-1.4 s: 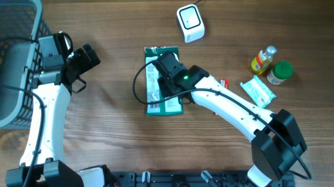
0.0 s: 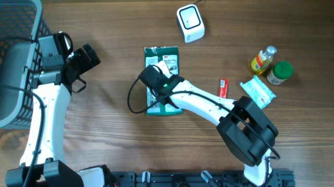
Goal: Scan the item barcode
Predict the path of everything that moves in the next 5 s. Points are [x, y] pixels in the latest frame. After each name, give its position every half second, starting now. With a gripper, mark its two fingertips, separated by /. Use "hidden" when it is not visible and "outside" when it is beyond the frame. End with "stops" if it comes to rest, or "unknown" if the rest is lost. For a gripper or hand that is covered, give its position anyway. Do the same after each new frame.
small red and white pack: hidden hidden hidden hidden [174, 83] hidden hidden [196, 65] [200, 82] [203, 87] [204, 87]
robot's right gripper: [167, 87]/[175, 83] [169, 89]/[178, 84] [169, 91]/[180, 85] [159, 79]/[170, 73] [166, 89]/[173, 85] [169, 87]/[174, 84] [172, 89]/[174, 88] [192, 63]/[193, 63] [203, 83]/[203, 83] [204, 85]/[205, 86] [204, 85]/[206, 86]

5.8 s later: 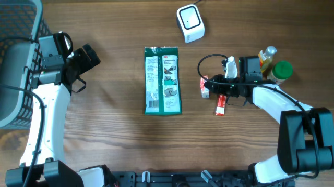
robot's right gripper: [205, 84]/[210, 86] [205, 84]/[214, 86] [208, 83]/[218, 86] [207, 62]/[220, 63] [173, 83]/[194, 78] [171, 80]/[194, 75] [182, 82]/[207, 79] [185, 79]/[209, 75] [191, 81]/[213, 80] [193, 88]/[210, 87] [200, 88]/[206, 88]

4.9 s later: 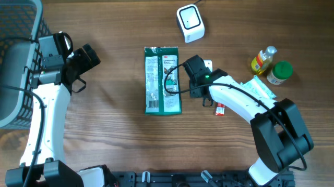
small red and white pack: hidden hidden [200, 83] [201, 83] [201, 83] [201, 83] [201, 83] [201, 83] [197, 84] [188, 85] [188, 85]
robot's right gripper: [200, 88]/[206, 88] [197, 86]/[199, 86] [196, 85]/[202, 85] [194, 83]/[208, 84] [193, 88]/[203, 87] [196, 81]/[203, 81] [186, 72]/[210, 70] [198, 70]/[214, 69] [209, 83]/[210, 83] [194, 83]/[199, 83] [192, 84]/[199, 84]

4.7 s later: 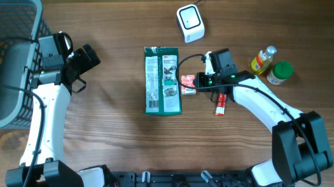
small red and white pack: [188, 85] [188, 85] [189, 84] hidden hidden hidden hidden [194, 21] [212, 67] [225, 97] [225, 97]
robot's right gripper: [194, 82]/[200, 82] [191, 83]/[197, 83] [194, 84]/[194, 84] [198, 60]/[198, 60] [210, 14]/[210, 14] [198, 14]/[198, 14] [194, 13]/[195, 12] [196, 14]/[196, 14] [224, 71]/[224, 71] [220, 95]/[220, 95] [203, 90]/[203, 90]

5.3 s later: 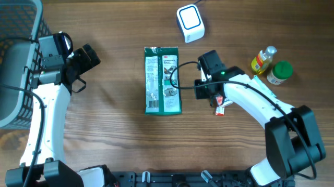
small red and white pack: [224, 98] [229, 100] [236, 96] stops
robot's left gripper: [71, 67]/[94, 53] [71, 66]/[94, 53] [71, 66]/[94, 53] [71, 66]/[94, 53] [71, 67]/[94, 53] [59, 66]/[83, 52] [94, 62]/[111, 49] [133, 71]/[133, 71] [137, 76]/[137, 76] [146, 80]/[146, 80] [147, 86]/[147, 86]
robot's right gripper: [201, 92]/[202, 92] [221, 100]/[221, 100] [185, 83]/[188, 83] [183, 85]/[189, 86] [184, 90]/[192, 91] [184, 90]/[192, 91] [181, 90]/[195, 91] [182, 91]/[195, 92] [182, 92]/[195, 93] [181, 90]/[195, 91] [181, 89]/[194, 89]

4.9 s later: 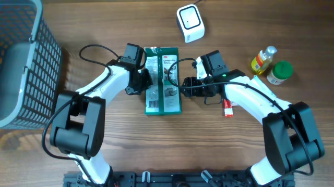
green 3M packet: [162, 81] [165, 81] [167, 81] [163, 81] [161, 80] [161, 60] [169, 27] [192, 13] [187, 7] [180, 9] [180, 11]
robot's left gripper: [147, 86]/[147, 86] [148, 84]/[148, 84] [156, 87]/[156, 87] [156, 87]/[156, 87] [131, 73]/[131, 73] [112, 82]/[132, 71] stops
robot's right gripper: [181, 90]/[194, 90] [177, 86]/[190, 86] [177, 91]/[190, 91] [162, 94]/[165, 95] [163, 95]/[163, 95] [166, 82]/[166, 82] [179, 34]/[179, 34] [185, 8]/[186, 7] [184, 5]/[184, 5] [181, 19]/[182, 18] [182, 22]/[182, 22]

